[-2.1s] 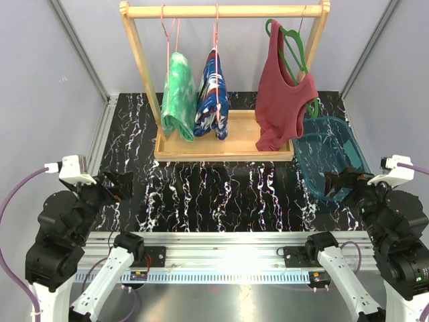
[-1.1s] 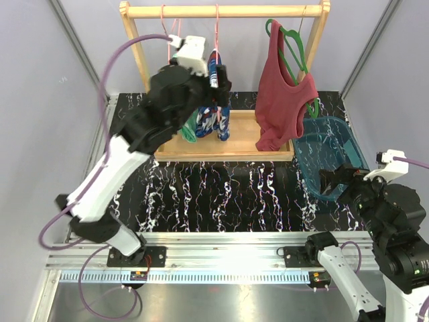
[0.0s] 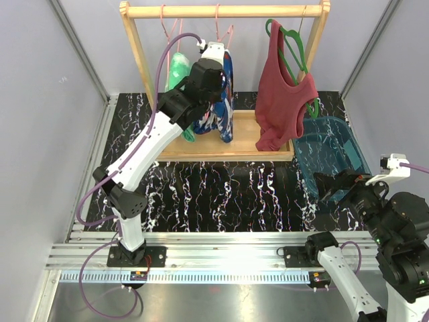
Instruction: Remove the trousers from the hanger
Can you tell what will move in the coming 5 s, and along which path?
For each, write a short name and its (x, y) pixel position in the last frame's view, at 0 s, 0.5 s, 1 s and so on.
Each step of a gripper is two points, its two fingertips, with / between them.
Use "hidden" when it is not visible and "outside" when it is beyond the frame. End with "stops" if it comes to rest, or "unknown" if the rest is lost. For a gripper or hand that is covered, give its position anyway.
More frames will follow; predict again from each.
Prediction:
blue patterned trousers: (217, 101) (218, 103) (218, 112) (215, 130) (217, 134) (218, 134) (215, 132) stops
pink wire hanger: (220, 63) (221, 60) (218, 69) (209, 88) (209, 94) (210, 94) (210, 93) (205, 90) (203, 89) (200, 92) (198, 93)
robot's left gripper: (213, 87)/(213, 87) (216, 77)/(216, 77) (219, 96)/(219, 96) (220, 113)/(220, 113) (221, 115)/(221, 115) (224, 112)/(224, 112) (224, 111)/(224, 111) (220, 107)/(220, 107) (219, 107)/(219, 107) (217, 109)/(217, 109) (216, 110)/(216, 110)
robot's right gripper: (316, 172)/(343, 173) (315, 163)/(342, 161) (284, 127)/(308, 119) (246, 163)/(264, 147) (223, 172)/(242, 155) (224, 166)/(245, 152) (217, 154)/(240, 141) (214, 154)/(237, 140) (213, 164)/(235, 150) (209, 165)/(231, 151) (216, 149)/(240, 135)

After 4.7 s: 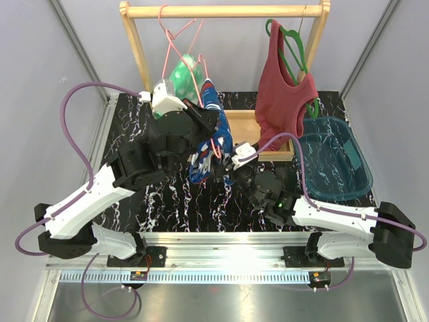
blue patterned trousers: (212, 134) (212, 132) (211, 130) (213, 130) (221, 130) (220, 129) (235, 124) (250, 120) (301, 81) (353, 82) (365, 114)
pink wire hanger: (199, 95) (197, 91) (198, 90) (199, 90) (203, 90) (207, 91) (221, 94) (216, 119) (210, 141) (210, 145) (212, 146)
green plastic hanger: (294, 63) (294, 63) (294, 63) (294, 63) (294, 63) (294, 63) (294, 63) (294, 63) (294, 63) (290, 59) (286, 57)
robot's left gripper: (216, 111)/(216, 111) (215, 107)/(215, 107) (217, 105)/(217, 105) (218, 105)/(218, 105) (217, 107)/(217, 107) (225, 107)/(225, 107) (229, 113)/(229, 113) (218, 145)/(218, 145) (209, 168)/(209, 168) stops
robot's right gripper: (212, 158)/(235, 144) (214, 154)/(237, 138) (207, 156)/(230, 141) (212, 142)/(238, 129) (232, 139)/(257, 125) (224, 132)/(242, 119) (247, 119)/(247, 119) (266, 102)/(266, 102) (328, 40)/(328, 40) (414, 35)/(414, 35) (407, 110)/(407, 110)

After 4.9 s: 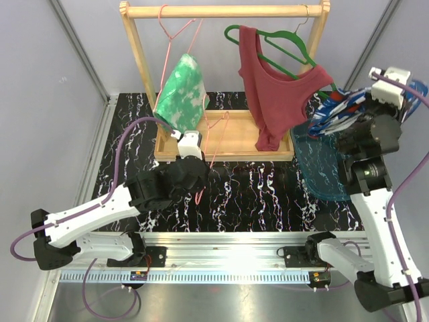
blue patterned trousers: (365, 107) (362, 163) (351, 164) (343, 163) (335, 161) stops
pink wire hanger: (212, 146) (216, 150) (218, 149) (216, 147) (214, 144) (216, 125) (224, 93) (230, 71) (231, 62) (230, 63) (236, 63)
robot's left gripper: (208, 168)/(208, 168) (212, 172)/(212, 172) (214, 171)/(214, 171) (212, 171)/(212, 171) (209, 167)/(209, 167) (210, 151)/(210, 151) (223, 119)/(223, 119) (223, 86)/(223, 86) (224, 87)/(227, 87) (178, 88)/(208, 88) (152, 86)/(176, 85)
robot's right gripper: (409, 101)/(409, 101) (382, 141)/(382, 141) (352, 136)/(352, 136) (326, 136)/(328, 137) (306, 141)/(317, 144) (310, 128)/(333, 137) (305, 144)/(329, 149) (292, 165)/(313, 159) (290, 170)/(310, 164) (293, 171)/(314, 168) (289, 178)/(310, 170)

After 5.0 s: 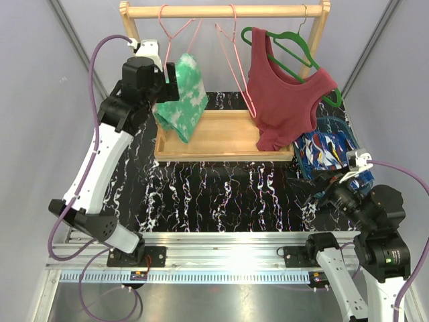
green tie-dye trousers: (182, 99) (185, 96) (181, 105) (181, 113) (181, 121) (184, 138) (191, 142) (194, 139) (198, 135) (204, 125) (234, 120)
pink wire hanger: (177, 60) (173, 58) (169, 59) (170, 61) (167, 66) (167, 79) (172, 85) (176, 87) (178, 87) (176, 105) (176, 124)
robot's left gripper: (153, 87)/(175, 86) (168, 89)/(169, 89) (170, 91)/(170, 91) (170, 81)/(170, 81) (165, 84)/(165, 84) (171, 108)/(171, 108) (179, 116)/(179, 116) (184, 115)/(184, 115) (184, 117)/(184, 117) (180, 131)/(180, 131) (182, 162)/(182, 162)
robot's right gripper: (289, 178)/(310, 170) (287, 181)/(308, 172) (286, 183)/(305, 172) (282, 161)/(300, 148) (281, 118)/(303, 101) (203, 173)/(220, 147) (183, 164)/(208, 145) (189, 149)/(212, 135) (192, 136)/(202, 129) (207, 111)/(208, 111) (226, 64)/(227, 63)

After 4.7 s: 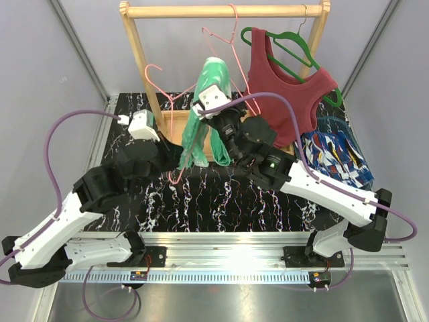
green tie-dye trousers: (208, 115) (258, 125) (307, 134) (350, 145) (340, 167) (364, 155) (377, 150) (367, 158) (351, 160) (342, 161) (338, 161)
pink wire hanger: (176, 119) (177, 128) (177, 137) (179, 144) (181, 145) (180, 145) (184, 145) (184, 145) (183, 147) (181, 146) (179, 142)
robot's left gripper: (181, 147)/(181, 147) (178, 169)/(178, 169) (175, 170)/(175, 170) (178, 169)/(178, 169) (179, 170)/(179, 170) (177, 170)/(177, 170) (181, 170)/(181, 170) (179, 172)/(179, 172) (178, 173)/(178, 173) (175, 174)/(175, 174) (173, 167)/(173, 167)
robot's right gripper: (215, 90)/(215, 89) (289, 13)/(290, 13) outside (364, 130)/(365, 130) (356, 145)/(357, 145) (394, 133)/(395, 133) (419, 117)/(420, 117) (368, 140)/(369, 140) (341, 137)/(341, 137) (318, 145)/(321, 145) (315, 143)/(331, 147)

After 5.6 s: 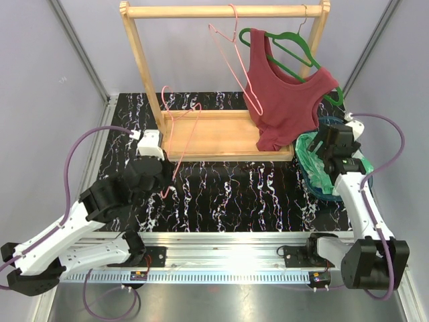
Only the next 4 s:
pink wire hanger: (179, 138) (179, 129) (178, 109) (180, 73) (198, 67) (212, 62) (209, 62) (215, 63) (211, 61)
robot's left gripper: (173, 165)/(173, 165) (173, 156)/(173, 156) (175, 137)/(175, 137) (176, 103)/(176, 103) (189, 84)/(189, 84) (206, 92)/(210, 93) (166, 119)/(194, 119) (125, 167)/(152, 162) (110, 175)/(137, 168)
robot's right gripper: (315, 145)/(335, 156) (305, 155)/(319, 168) (323, 139)/(342, 156) (316, 151)/(339, 157) (299, 171)/(320, 167) (297, 174)/(318, 170) (314, 174)/(343, 173) (316, 176)/(345, 176) (314, 165)/(343, 167)

